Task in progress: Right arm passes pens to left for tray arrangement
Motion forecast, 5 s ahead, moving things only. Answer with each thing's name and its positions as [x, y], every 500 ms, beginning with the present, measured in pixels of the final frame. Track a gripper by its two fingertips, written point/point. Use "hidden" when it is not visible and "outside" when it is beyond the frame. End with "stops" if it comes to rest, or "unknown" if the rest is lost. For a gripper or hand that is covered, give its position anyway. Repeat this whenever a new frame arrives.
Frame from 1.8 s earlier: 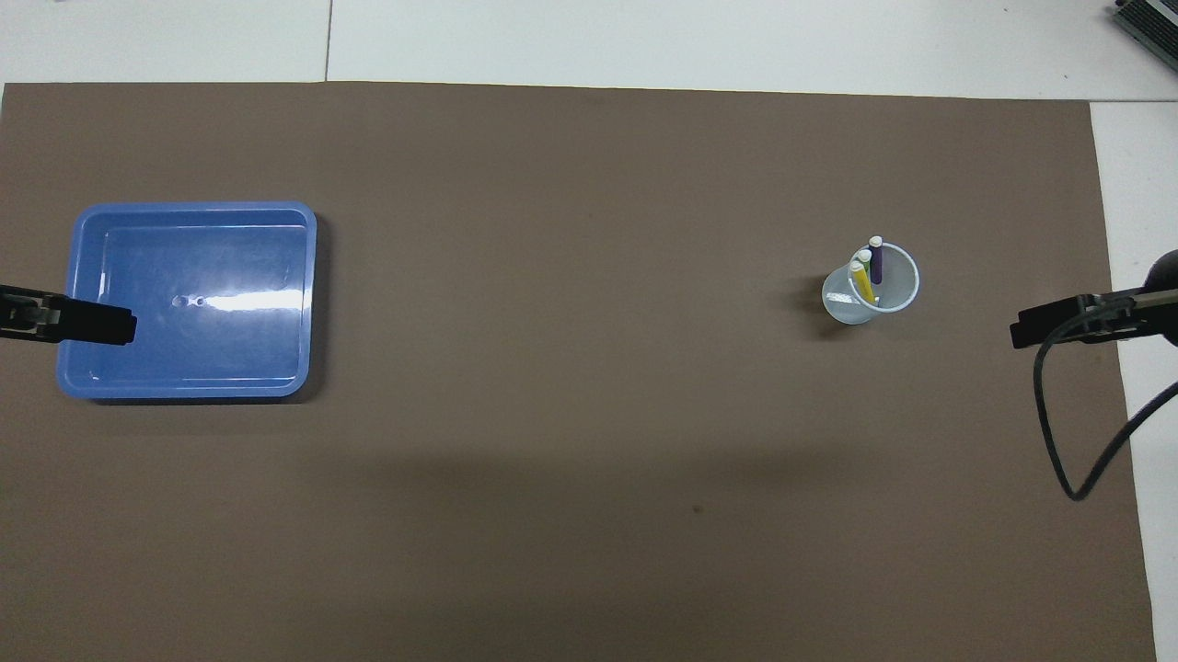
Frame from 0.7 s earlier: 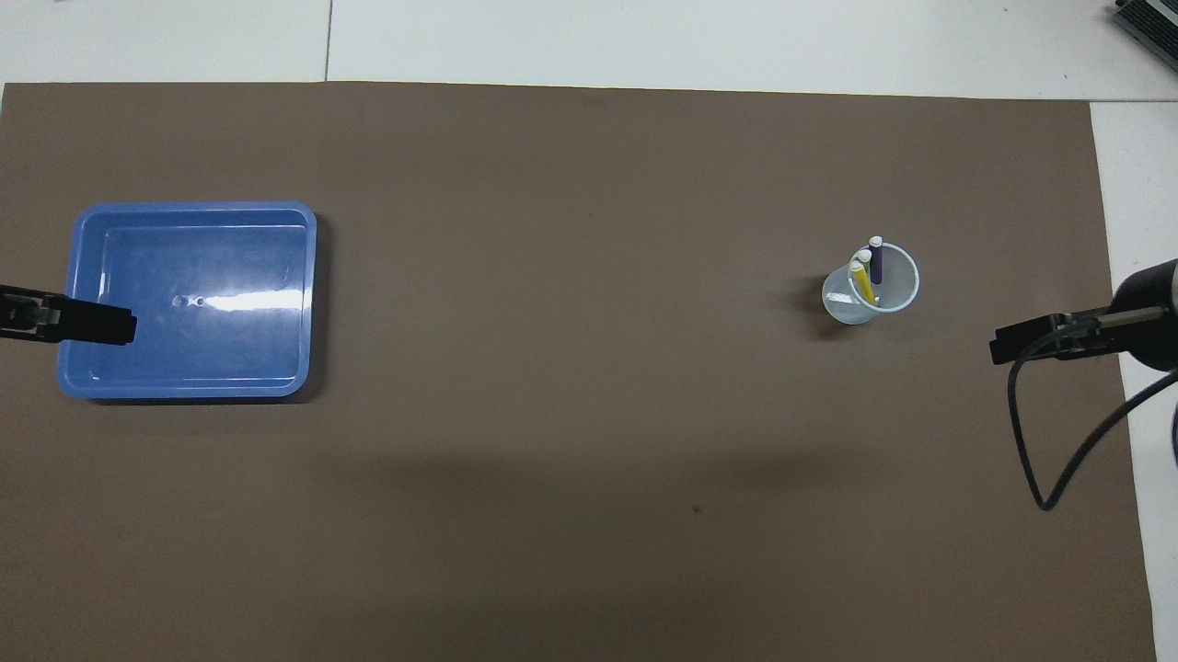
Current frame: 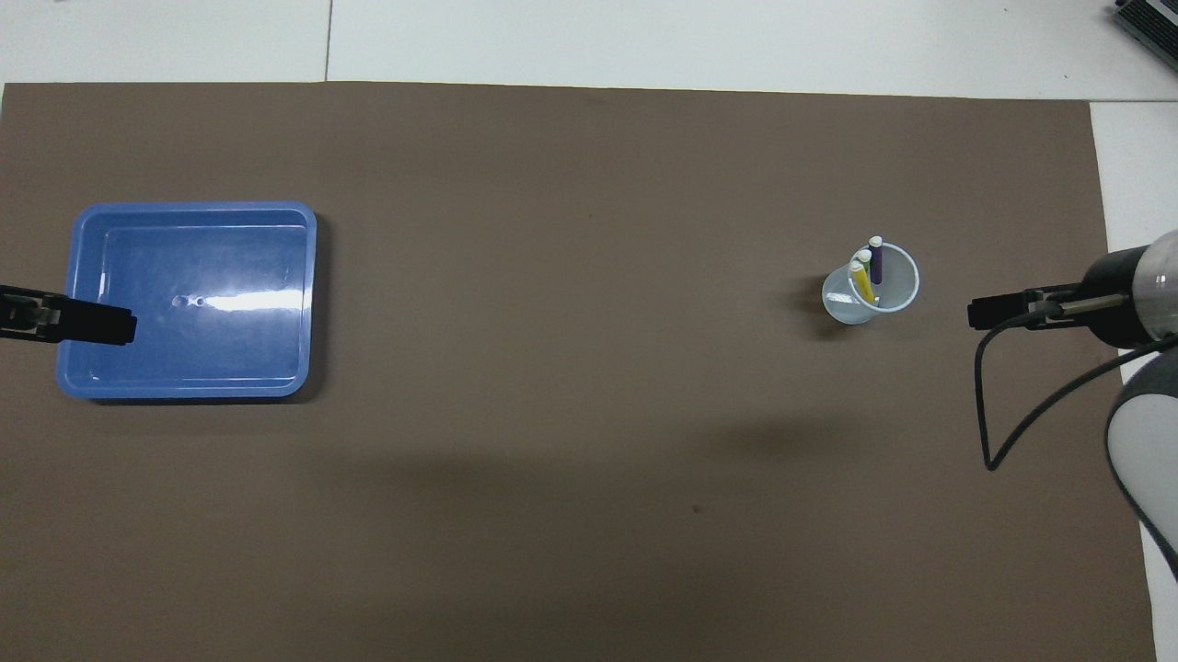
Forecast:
robot's right gripper: [1064, 309]/[974, 317] [1041, 284]/[955, 291] [1028, 266]/[945, 276] [1003, 253]/[924, 263] [958, 235]/[882, 239] [915, 221]/[842, 215] [883, 243]/[825, 232] [891, 250]/[841, 240] [882, 252]/[849, 244] stops

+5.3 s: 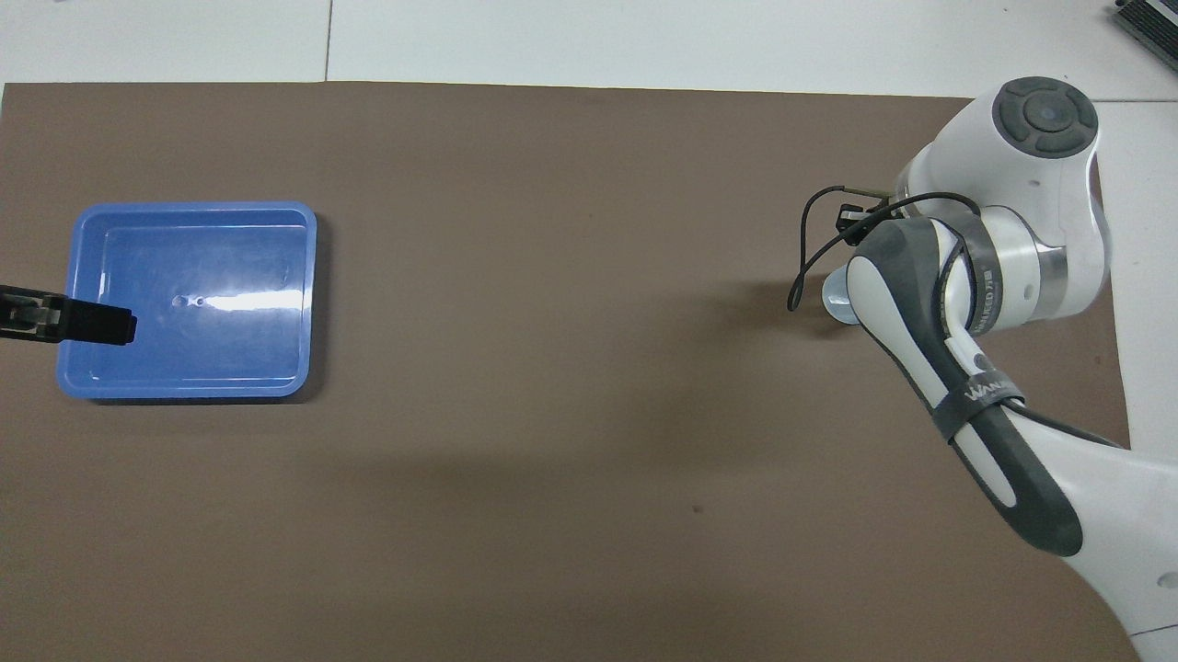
green pen: hidden hidden hidden hidden hidden hidden hidden hidden hidden [918, 285] [892, 301]
robot's right gripper: [874, 256]/[859, 251] [880, 257]/[853, 250] [869, 259]/[843, 250] [863, 259]/[838, 251] [863, 264]/[837, 256] [864, 276]/[839, 270] [865, 272]/[850, 269] [868, 269]/[853, 268] [899, 264]/[883, 265] [945, 270]/[928, 274] [931, 288]/[913, 292]

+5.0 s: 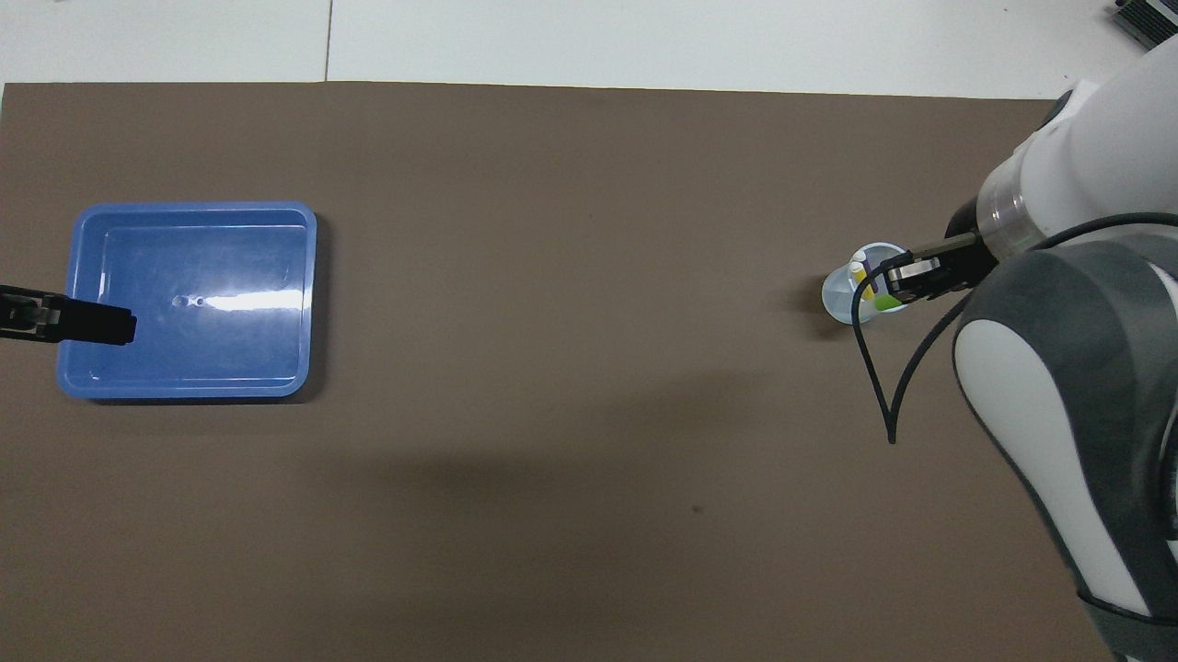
green pen: [891, 302] [775, 272] [662, 244] [567, 247] [463, 257] [464, 250] [461, 253] [457, 259] [456, 256] [456, 256] [462, 247]
robot's left gripper: [120, 327]/[9, 314] [94, 317]/outside [3, 285]/outside [90, 264]/[26, 330] [221, 182]/[213, 279] [294, 136]/[319, 229] [405, 145]/[442, 227] [376, 168]/[404, 247] [432, 186]/[457, 266] [440, 203]/[460, 267] [458, 234]/[464, 254]
robot's right gripper: [929, 288]/[911, 292] [826, 265]/[810, 259] [657, 246]/[648, 229] [572, 241]/[568, 221] [492, 261]/[491, 242] [492, 256]/[491, 236] [487, 260]/[486, 240] [483, 263]/[481, 244] [485, 261]/[483, 242] stops

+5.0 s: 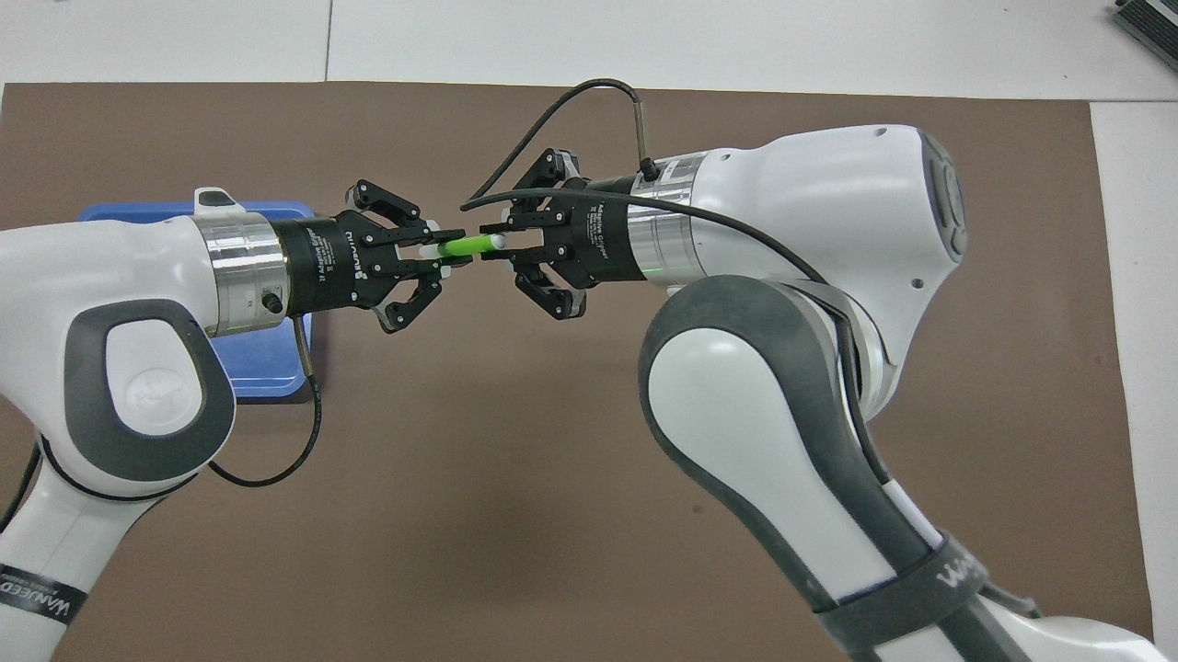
green pen: [462, 246] [462, 237] [409, 263] [324, 295] [207, 322] [193, 300] [224, 290] [256, 311] stops
robot's left gripper: [458, 234]/[464, 254] [452, 233]/[456, 250] [402, 251]/[403, 268] [305, 281]/[296, 293] [206, 289]/[192, 293] [202, 268]/[188, 269] [251, 273]/[239, 273] [268, 295]/[256, 294] [280, 291]/[240, 292] [258, 244]/[189, 247] [251, 241]/[181, 244]
robot's right gripper: [488, 253]/[487, 233] [503, 296]/[494, 215] [572, 325]/[544, 234] [662, 339]/[612, 273] [775, 325]/[715, 290] [858, 286]/[793, 270] [889, 278]/[833, 268] [884, 278]/[842, 270] [879, 274]/[845, 268] [869, 270]/[855, 268] [870, 270]/[856, 268]

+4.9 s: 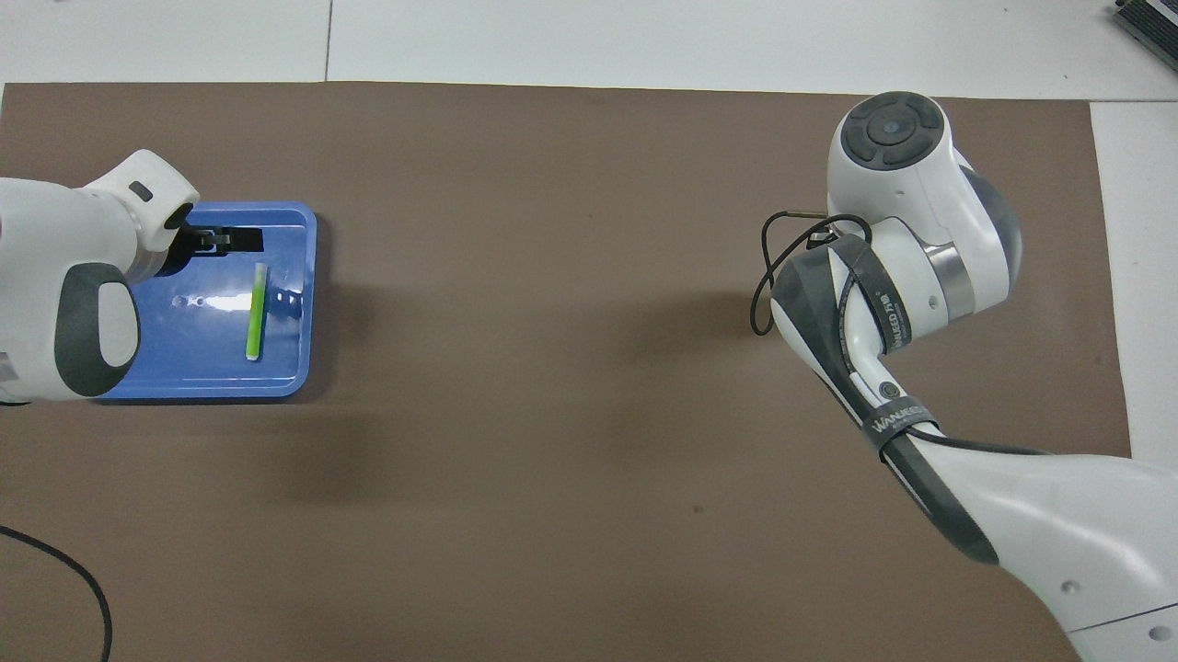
yellow pen: hidden hidden hidden hidden [709, 224] [534, 188] [467, 193] [442, 207] [427, 216] [419, 222] [419, 224]
robot's left gripper: [251, 240]/[181, 243] [240, 237]/[168, 240] [168, 212]/[88, 219] [128, 230]/[60, 263] [209, 217]/[176, 286] [258, 197]/[253, 282] [298, 170]/[309, 256] [380, 156]/[392, 240] [420, 182]/[431, 247] [426, 203]/[430, 231] [426, 212]/[428, 228]
robot's right gripper: [870, 270]/[855, 268] [882, 259]/[866, 258] [877, 260]/[859, 260] [814, 276]/[796, 275] [723, 206]/[708, 197] [566, 190]/[556, 175] [499, 201]/[491, 185] [470, 216]/[462, 200] [452, 230]/[444, 214] stops

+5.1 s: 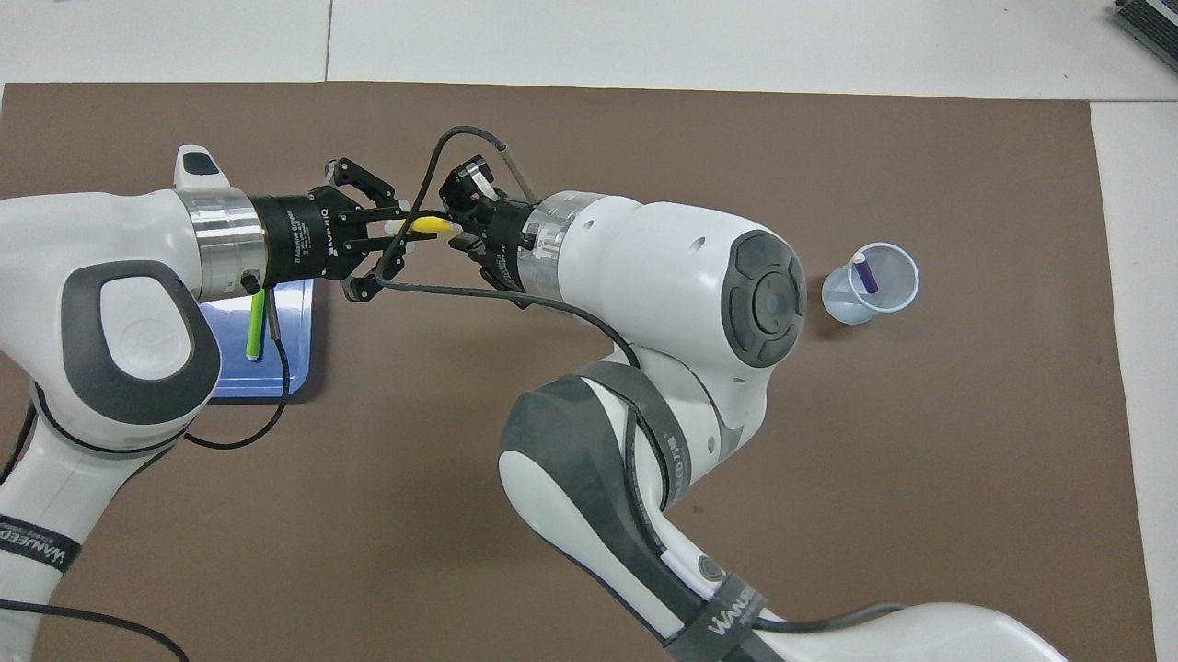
yellow pen: [420, 224] [414, 243] [328, 356] [317, 377] [140, 361] [150, 343] [173, 311] [182, 311] [191, 316] [198, 317] [204, 318]
robot's left gripper: [426, 213]/[428, 229] [407, 249]/[406, 264] [334, 334]/[326, 344] [309, 361]/[299, 368] [152, 348]/[138, 351] [165, 316]/[152, 318] [185, 300]/[173, 301] [196, 298]/[185, 299] [204, 306]/[192, 306] [221, 302]/[166, 307] [193, 273]/[126, 280]
robot's right gripper: [456, 238]/[440, 207] [499, 266]/[458, 186] [598, 274]/[544, 204] [765, 264]/[693, 234] [828, 252]/[769, 259] [857, 249]/[810, 269] [877, 246]/[837, 274] [866, 253]/[832, 276] [865, 250]/[836, 270] [877, 251]/[853, 267] [873, 253]/[853, 266]

